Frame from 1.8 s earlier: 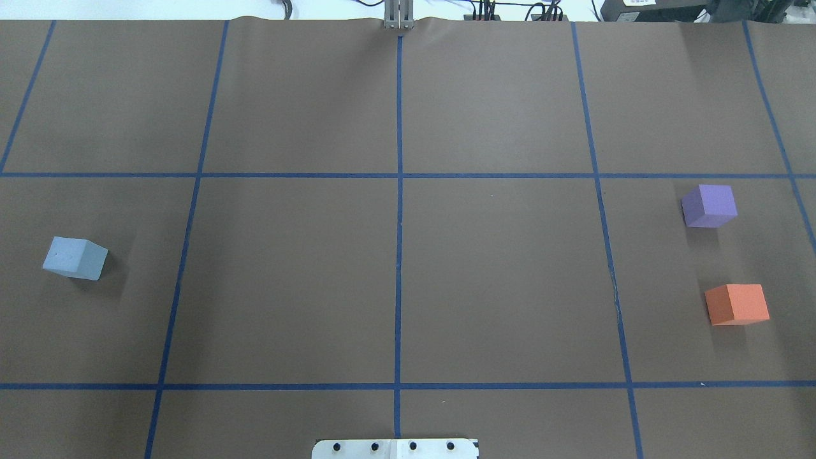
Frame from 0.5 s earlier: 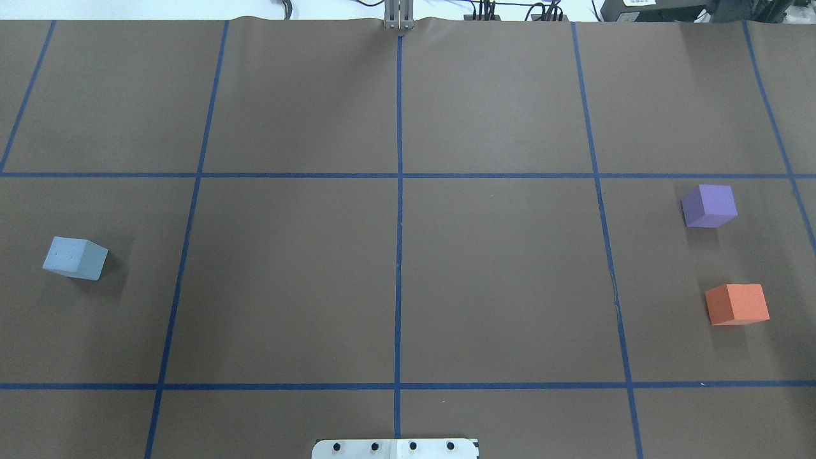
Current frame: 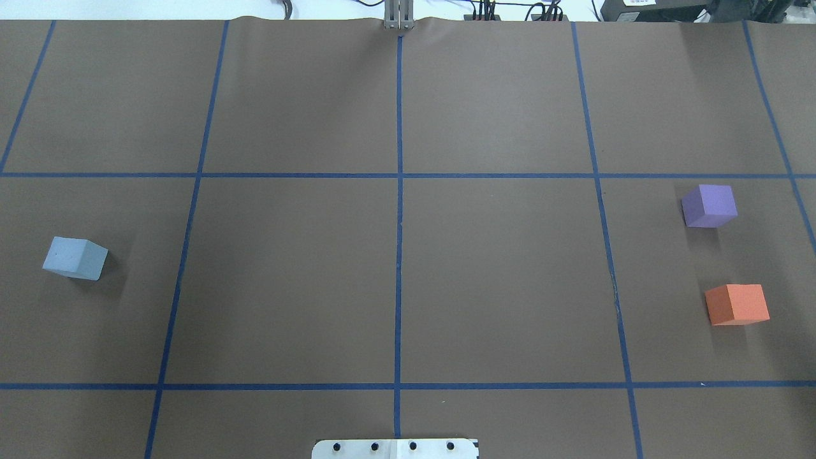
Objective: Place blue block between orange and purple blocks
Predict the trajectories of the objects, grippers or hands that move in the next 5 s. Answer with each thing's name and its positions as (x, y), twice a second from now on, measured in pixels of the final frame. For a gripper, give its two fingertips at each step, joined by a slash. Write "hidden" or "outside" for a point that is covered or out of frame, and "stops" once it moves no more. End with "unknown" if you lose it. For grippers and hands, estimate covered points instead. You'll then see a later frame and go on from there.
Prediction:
light blue block: (75, 258) (75, 258) (75, 258) (75, 258) (76, 258) (82, 257) (133, 235) (254, 222) (353, 224) (398, 229) (398, 229)
robot's left gripper: outside outside outside/(25, 270) (44, 262)/(87, 266) (62, 251)/(106, 257) (80, 251)/(109, 256) (123, 233)/(153, 237) (245, 214)/(276, 214) (376, 219)/(407, 215) (378, 220)/(420, 216) (357, 189)/(405, 188)

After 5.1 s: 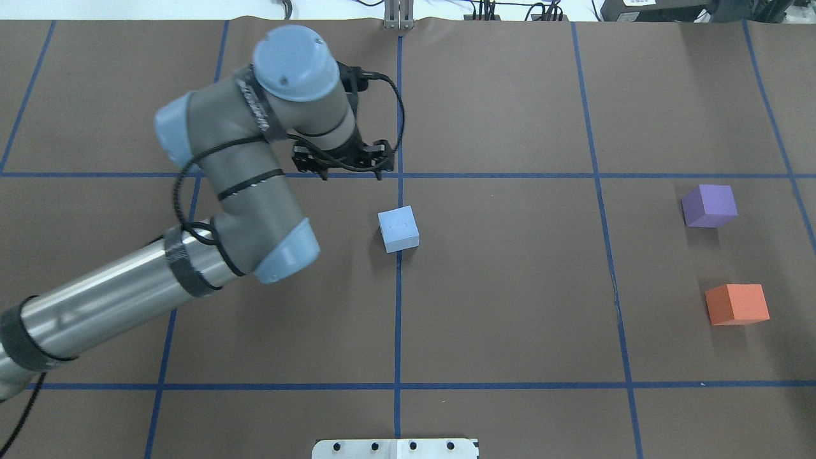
light blue block: (398, 229) (398, 229) (398, 229) (398, 229) (398, 229) (398, 229) (398, 229) (398, 229) (398, 229) (413, 214) (500, 162)
robot's left gripper: (329, 176)/(379, 176) (172, 129)/(223, 137) (57, 151)/(111, 159) outside outside outside outside outside outside outside outside
robot's right gripper: outside outside (745, 132)/(777, 114) (555, 147)/(592, 131) (423, 195)/(471, 177) (373, 218)/(419, 201) (376, 225)/(419, 211) (373, 231)/(414, 221) (378, 237)/(408, 230) (388, 217)/(418, 211) (480, 159)/(512, 155)

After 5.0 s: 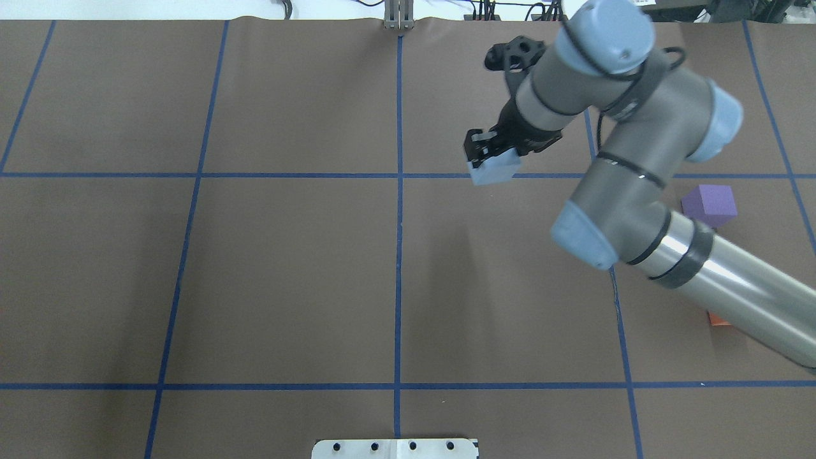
light blue block: (492, 163) (635, 137) (716, 181) (761, 218) (742, 246) (730, 255) (720, 258) stops
robot's right gripper: (473, 164)/(504, 159) (619, 139)/(650, 138) (716, 200)/(747, 197) (736, 222)/(769, 222) (717, 249)/(750, 249) (703, 258)/(735, 257) (694, 258)/(725, 256) (698, 256)/(744, 251) (767, 229)/(813, 219) outside outside

